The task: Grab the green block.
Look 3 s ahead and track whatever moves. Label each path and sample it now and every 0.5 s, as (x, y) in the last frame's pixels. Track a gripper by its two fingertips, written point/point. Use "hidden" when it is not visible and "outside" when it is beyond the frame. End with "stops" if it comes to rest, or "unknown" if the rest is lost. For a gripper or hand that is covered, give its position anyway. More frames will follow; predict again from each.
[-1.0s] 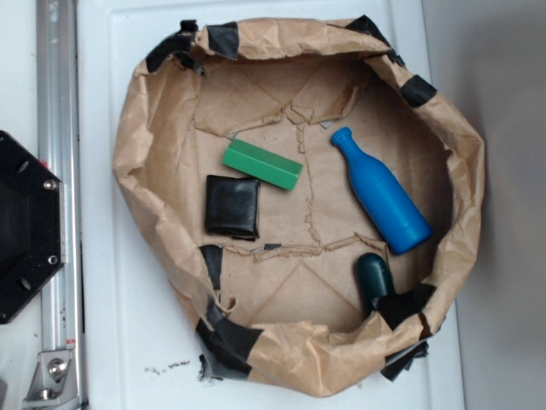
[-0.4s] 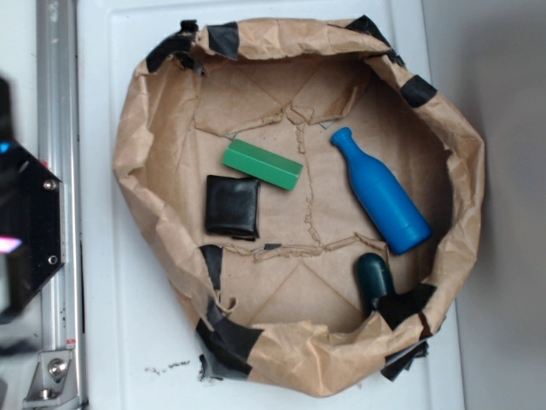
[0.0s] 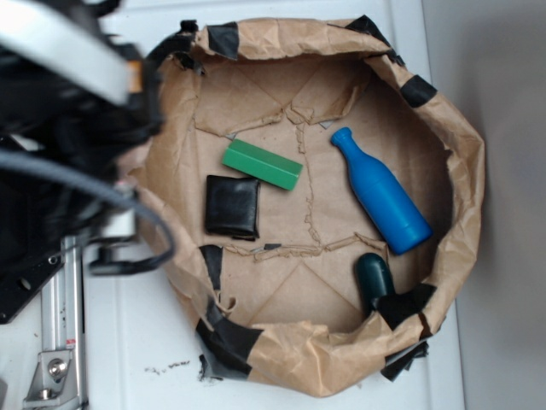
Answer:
green block: (263, 164) (263, 164) (262, 167) (259, 173) (256, 172) (253, 170) (252, 168)
black leather wallet: (232, 207) (232, 207) (227, 208) (215, 210) (211, 210) stops
robot gripper: (90, 201)/(107, 124) (223, 189)/(237, 120) (262, 190)/(276, 132) (256, 195)/(270, 144) (252, 192)/(265, 149) (250, 186)/(261, 152) (248, 182)/(258, 154)

